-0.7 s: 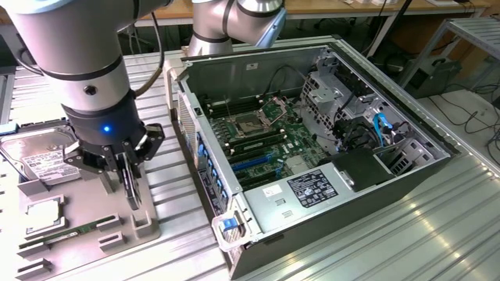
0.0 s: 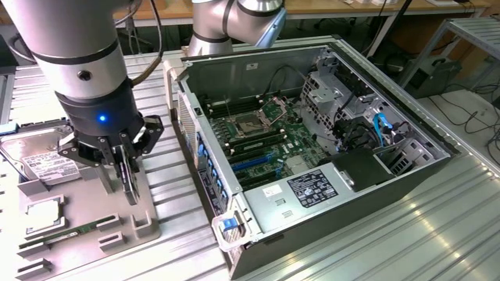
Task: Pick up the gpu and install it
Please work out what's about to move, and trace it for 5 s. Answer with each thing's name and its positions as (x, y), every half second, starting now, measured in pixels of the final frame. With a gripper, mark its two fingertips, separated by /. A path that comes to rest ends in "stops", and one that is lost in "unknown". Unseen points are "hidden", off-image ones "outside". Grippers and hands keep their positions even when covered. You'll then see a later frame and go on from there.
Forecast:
graphics card: (127, 174) (125, 168) (123, 163) (121, 158) (119, 152) (117, 146) (116, 140) (114, 133) (111, 126) (109, 120) (108, 117)
gripper: (134, 169)/(123, 172) (133, 163)/(120, 167) (131, 158)/(118, 162) (130, 154)/(117, 157) (128, 149)/(115, 153) (126, 144)/(113, 148) (124, 139)/(111, 142) (123, 133)/(108, 136) (120, 126)/(105, 129) (118, 119)/(103, 122) (117, 117)/(102, 120)

